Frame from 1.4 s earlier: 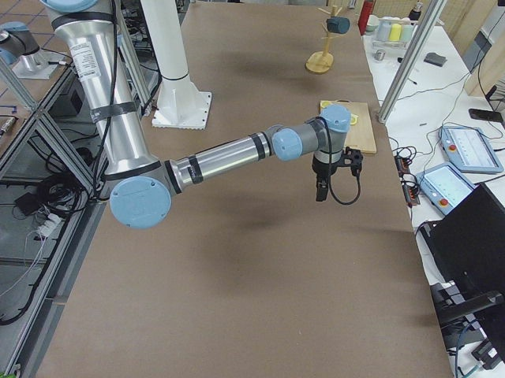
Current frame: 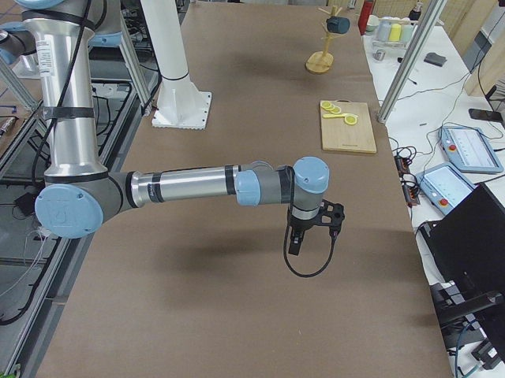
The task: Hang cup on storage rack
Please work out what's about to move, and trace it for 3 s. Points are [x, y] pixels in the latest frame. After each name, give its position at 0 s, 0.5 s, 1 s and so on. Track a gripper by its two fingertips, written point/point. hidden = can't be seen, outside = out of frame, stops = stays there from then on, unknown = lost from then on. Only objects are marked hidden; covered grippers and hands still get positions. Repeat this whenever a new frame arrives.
robot's right gripper: [299, 225]/[294, 250] [293, 232]/[286, 258] [288, 237]/[279, 264] stops

